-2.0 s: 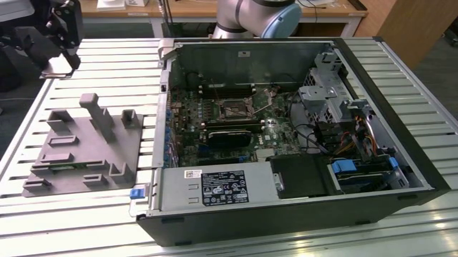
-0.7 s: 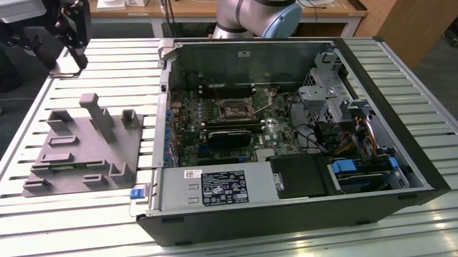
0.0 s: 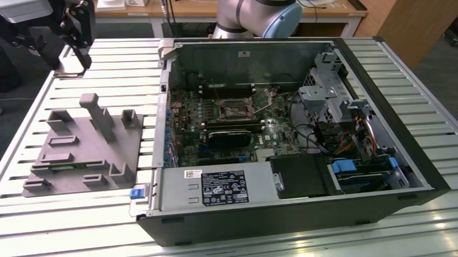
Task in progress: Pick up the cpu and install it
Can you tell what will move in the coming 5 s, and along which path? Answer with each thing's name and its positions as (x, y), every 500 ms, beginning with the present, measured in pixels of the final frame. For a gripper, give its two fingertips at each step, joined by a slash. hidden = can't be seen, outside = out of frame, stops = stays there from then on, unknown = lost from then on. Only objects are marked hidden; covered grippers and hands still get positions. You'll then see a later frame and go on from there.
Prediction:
silver square CPU: (69, 67) (72, 67) (74, 66) (76, 66) (79, 66) (81, 66) (84, 66) (86, 66) (89, 66) (91, 66) (94, 66)
gripper: (91, 96)/(64, 98) (93, 96)/(66, 98) (95, 95)/(68, 97) (97, 95)/(70, 97) (99, 95)/(72, 97) (101, 95)/(75, 97) (105, 94)/(78, 96) (107, 94)/(80, 96) (110, 94)/(83, 96) (112, 94)/(85, 96) (114, 93)/(87, 96)

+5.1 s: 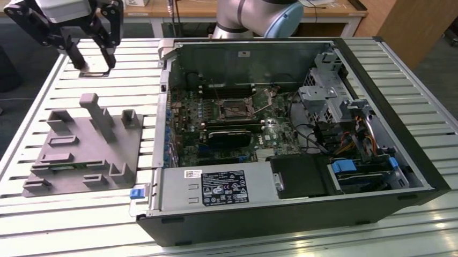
silver square CPU: (94, 66) (97, 66) (99, 66) (102, 66) (104, 66) (107, 66) (109, 66) (112, 65) (114, 65) (116, 65) (118, 65)
gripper: (114, 93)/(88, 95) (117, 93)/(90, 95) (119, 93)/(93, 95) (122, 93)/(95, 95) (124, 92)/(97, 95) (126, 92)/(100, 94) (128, 92)/(102, 94) (130, 92)/(104, 94) (132, 92)/(106, 94) (134, 91)/(108, 93) (137, 91)/(111, 93)

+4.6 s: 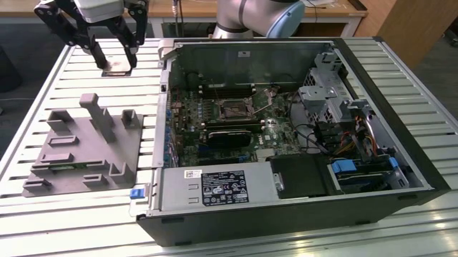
silver square CPU: (117, 65) (119, 65) (121, 65) (123, 65) (126, 65) (128, 65) (131, 64) (133, 64) (136, 64) (140, 64) (145, 64)
gripper: (135, 91)/(109, 93) (137, 91)/(111, 93) (140, 91)/(113, 93) (142, 91)/(116, 93) (144, 90)/(118, 92) (146, 90)/(120, 92) (149, 90)/(123, 92) (151, 90)/(125, 92) (153, 89)/(128, 91) (157, 89)/(131, 91) (162, 89)/(136, 91)

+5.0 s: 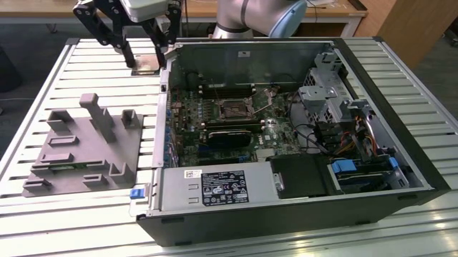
silver square CPU: (145, 64) (149, 64) (155, 63) (161, 63) (166, 62) (171, 62) (176, 61) (180, 61) (185, 60) (189, 60) (193, 59)
gripper: (162, 89)/(136, 91) (166, 88)/(140, 90) (171, 87)/(145, 89) (175, 85)/(150, 87) (181, 84)/(155, 86) (185, 83)/(160, 85) (190, 82)/(165, 84) (195, 82)/(170, 84) (199, 81)/(174, 83) (203, 80)/(178, 82) (206, 79)/(182, 81)

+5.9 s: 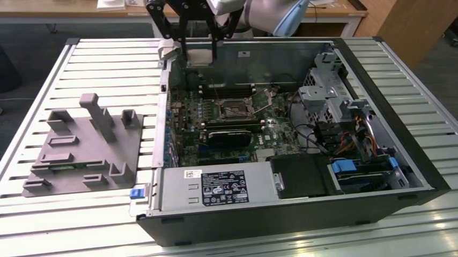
silver square CPU: (200, 59) (202, 58) (205, 57) (208, 56) (211, 55) (214, 53) (217, 52) (223, 49) (229, 46) (235, 45) (241, 44)
gripper: (212, 77)/(188, 79) (215, 76)/(191, 78) (218, 75)/(194, 77) (220, 74)/(197, 76) (223, 73)/(199, 74) (225, 71)/(202, 73) (228, 69)/(205, 71) (233, 65)/(210, 67) (238, 62)/(216, 63) (244, 59)/(222, 61) (251, 57)/(229, 59)

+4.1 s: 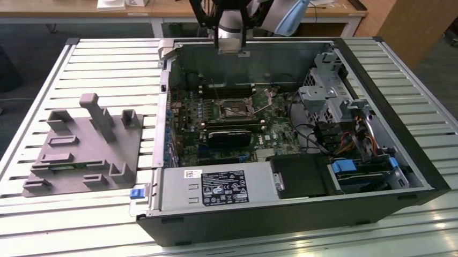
silver square CPU: (230, 46) (237, 45) (242, 44) (245, 44) stops
gripper: (239, 61)/(217, 63) (246, 59)/(224, 60) (252, 57)/(230, 59) (255, 57)/(233, 59) stops

